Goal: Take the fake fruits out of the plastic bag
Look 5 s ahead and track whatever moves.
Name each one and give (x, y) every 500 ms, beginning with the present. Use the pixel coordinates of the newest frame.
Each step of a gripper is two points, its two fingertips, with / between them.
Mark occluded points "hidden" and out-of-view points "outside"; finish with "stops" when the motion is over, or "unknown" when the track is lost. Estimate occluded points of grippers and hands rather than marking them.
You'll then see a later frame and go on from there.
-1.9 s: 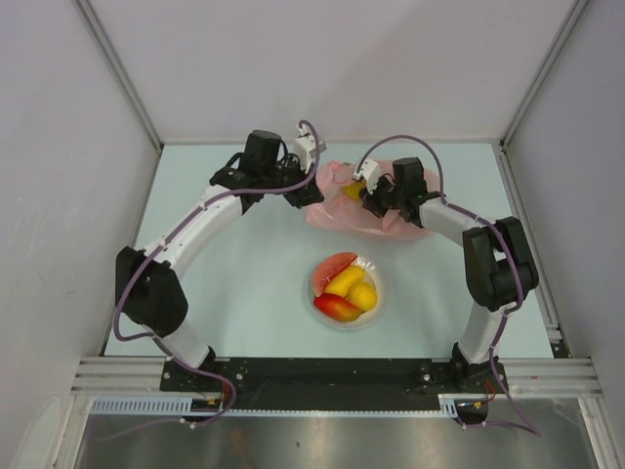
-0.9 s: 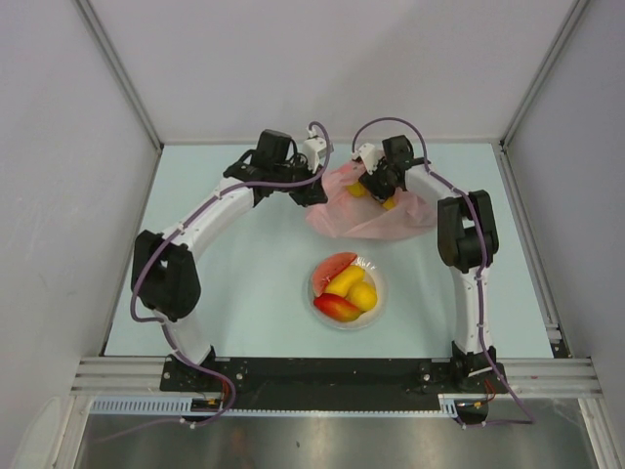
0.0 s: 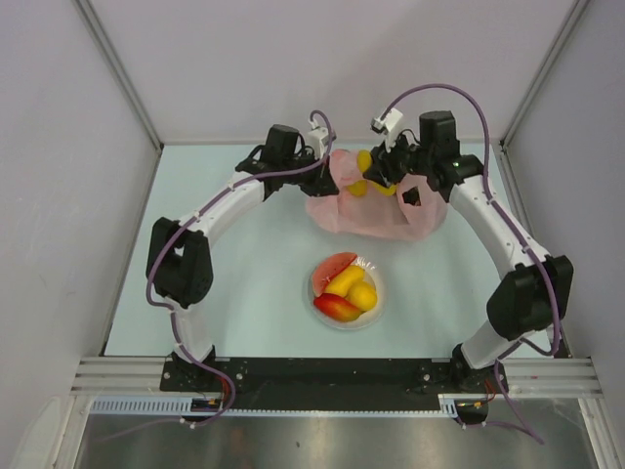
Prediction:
pink plastic bag: (376, 196) (375, 192) (374, 188) (375, 187) (377, 188) (377, 191) (378, 193) (382, 192) (379, 192) (385, 195) (395, 196)
long yellow fruit: (375, 174) (377, 208) (379, 243) (373, 261) (369, 269) stops
yellow-green starfruit: (356, 188) (356, 188) (356, 188) (356, 188) (356, 188) (356, 188) (356, 188) (355, 189) (362, 184) (381, 198) (394, 202)
small blackish fruit: (411, 196) hidden hidden hidden hidden hidden (404, 205) (397, 198) (392, 196) hidden hidden
robot's left gripper: (338, 191)/(338, 191) (345, 178)/(345, 178) (345, 180)/(345, 180) (344, 185)/(344, 185) (344, 185)/(344, 185) (344, 185)/(344, 185) (346, 184)/(346, 184) (347, 181)/(347, 181) (348, 184)/(348, 184) (350, 172)/(350, 172) (354, 188)/(354, 188)
robot's right gripper: (365, 174)/(373, 164) (354, 253)/(359, 245) (372, 251)/(381, 250) (362, 259)/(371, 258) (352, 265)/(368, 262) (365, 232)/(384, 225) (362, 197)/(380, 193) (347, 183)/(369, 176) (351, 183)/(362, 178) (377, 202)/(386, 193) (395, 214)/(406, 209)

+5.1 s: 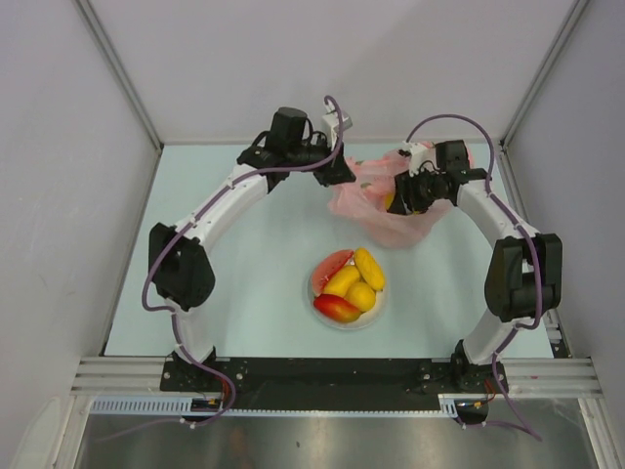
pink plastic bag: (396, 196) (393, 189) (384, 208) (384, 206) (382, 193) (378, 204) (380, 202) (379, 202) (379, 202) (379, 201) (381, 196)
yellow-green starfruit: (395, 202) (390, 197) (397, 212) (393, 201) (390, 196) (386, 222) (387, 225) (386, 227) (387, 228) (386, 220) (378, 278)
robot's left gripper: (355, 178)/(355, 178) (348, 154)/(348, 154) (333, 158)/(333, 158) (352, 165)/(352, 165) (350, 162)/(350, 162) (355, 169)/(355, 169) (358, 174)/(358, 174) (359, 175)/(359, 175) (359, 175)/(359, 175) (358, 175)/(358, 175) (351, 176)/(351, 176)
robot's right gripper: (390, 211)/(401, 204) (386, 213)/(395, 202) (396, 225)/(400, 206) (387, 199)/(395, 192) (374, 214)/(381, 203) (381, 234)/(392, 220) (389, 217)/(405, 197) (383, 231)/(397, 212) (388, 229)/(393, 221) (391, 218)/(395, 207) (384, 286)/(382, 273)

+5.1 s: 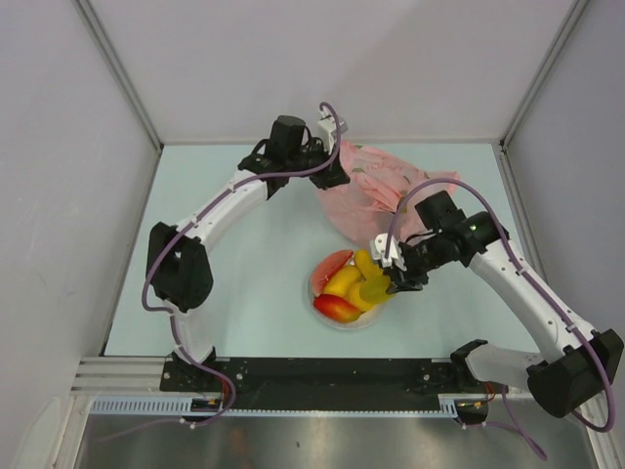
pink plastic bag: (381, 195) (381, 198) (382, 200) (384, 202) (385, 205) (387, 205) (386, 205) (389, 197) (388, 198) (383, 210) (382, 208)
yellow-green starfruit: (377, 288) (364, 282) (351, 275) (344, 276) stops
robot's left gripper: (350, 180)/(350, 180) (339, 198)/(339, 198) (336, 202)/(336, 202) (341, 202)/(341, 202) (347, 209)/(347, 209) (346, 208)/(346, 208) (347, 204)/(347, 204) (367, 141)/(367, 141) (342, 203)/(342, 203) (328, 223)/(328, 223) (330, 209)/(330, 209)
robot's right gripper: (386, 291)/(383, 278) (361, 284)/(358, 272) (356, 295)/(342, 263) (365, 232)/(371, 202) (382, 201)/(383, 200) (394, 244)/(396, 242) (391, 185)/(393, 183) (392, 193)/(393, 192) (423, 206)/(428, 204) (399, 234)/(403, 231) (408, 211)/(414, 209)

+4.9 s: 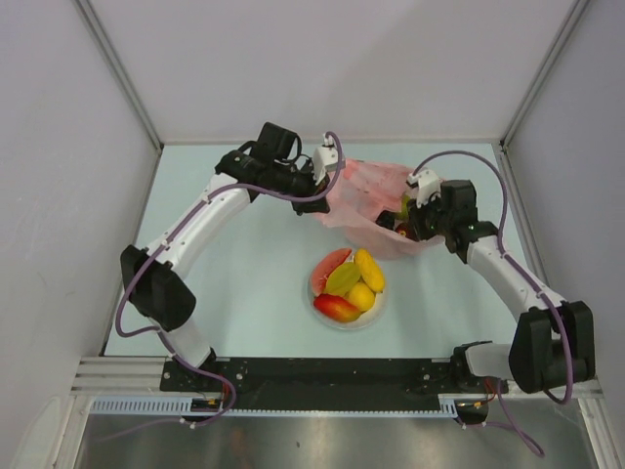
pink plastic bag: (381, 208) (389, 209) (388, 211) (392, 200) (389, 212) (393, 205) (383, 180) (384, 186) stops
green pear: (406, 207) hidden hidden (402, 202) (406, 214) (435, 201) (392, 216) (369, 259) (364, 276) (365, 277) (369, 276)
robot's left gripper: (329, 210)/(329, 210) (330, 210)/(330, 210) (330, 210)/(330, 210) (337, 205)/(337, 205) (346, 193)/(346, 193) (346, 189)/(346, 189) (359, 111)/(359, 111) (355, 150)/(355, 150) (355, 146)/(355, 146) (356, 148)/(356, 148) (358, 154)/(358, 154)
robot's right gripper: (407, 225)/(412, 222) (400, 212)/(419, 205) (395, 214)/(418, 205) (402, 202)/(417, 193) (405, 224)/(419, 213) (445, 211)/(465, 201) (400, 211)/(414, 202) (380, 270)/(383, 252) (376, 281)/(373, 262) (378, 285)/(371, 253) (395, 215)/(412, 181)

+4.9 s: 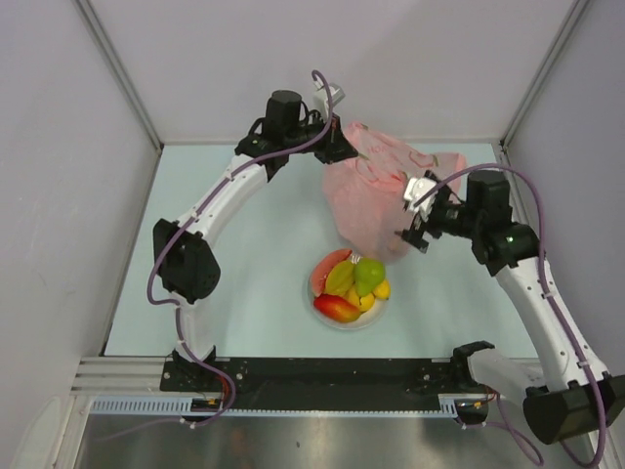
pink plastic bag: (385, 190) (384, 184) (396, 172) (402, 177) (398, 179) (401, 180) (401, 176) (398, 169) (409, 161) (402, 153) (399, 157)
dark red apple: hidden hidden (415, 172) (416, 176) (414, 177) (411, 181) (408, 178) (406, 174) (404, 153) (350, 241) (338, 278)
small blackish fruit: hidden hidden (395, 176) (395, 184) (392, 186) (390, 186) (387, 185) (385, 184) hidden (400, 156) (400, 160)
robot's left gripper: (358, 153)/(358, 153) (367, 127)/(367, 127) (362, 144)/(362, 144) (356, 195)/(356, 195) (363, 191)/(363, 191) (364, 183)/(364, 183) (365, 184)/(365, 184) (367, 189)/(367, 189) (373, 184)/(373, 184) (359, 164)/(359, 164) (346, 169)/(346, 169)
robot's right gripper: (394, 231)/(407, 195) (396, 196)/(408, 187) (434, 150)/(454, 141) (421, 225)/(440, 215) (409, 209)/(422, 203) (417, 213)/(431, 208) (404, 189)/(433, 185) (402, 180)/(418, 178) (405, 157)/(421, 150) (357, 257)/(361, 235) (348, 290)/(342, 267)

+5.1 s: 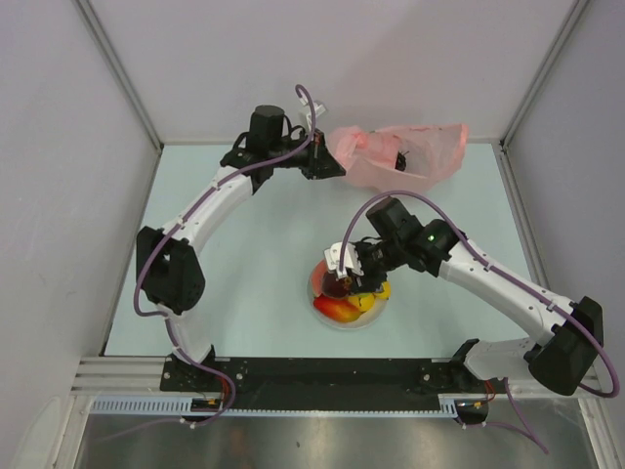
pink plastic bag: (398, 157) (397, 158) (397, 158) (398, 159) (399, 159) (399, 159) (397, 162) (385, 176) (374, 193) (376, 185) (376, 181)
dark red apple: (337, 283) (348, 294) stops
small blackish fruit: (400, 161) (400, 161) (400, 161) (400, 161) (400, 161) (400, 161) (396, 167) (380, 187) (371, 202) (373, 198) (368, 193)
robot's left gripper: (345, 172)/(345, 172) (345, 172)/(345, 172) (345, 172)/(345, 172) (345, 172)/(345, 172) (347, 169)/(347, 169) (347, 169)/(347, 169) (345, 178)/(345, 178) (332, 209)/(332, 209) (324, 209)/(324, 209) (332, 198)/(332, 198) (353, 203)/(353, 203)
robot's right gripper: (350, 291)/(343, 268) (362, 301)/(352, 280) (361, 299)/(351, 279) (363, 303)/(347, 270) (367, 302)/(351, 269) (373, 298)/(358, 264) (388, 210)/(403, 179) (391, 178)/(407, 169) (407, 230)/(423, 222) (394, 197)/(409, 195) (374, 186)/(393, 188)

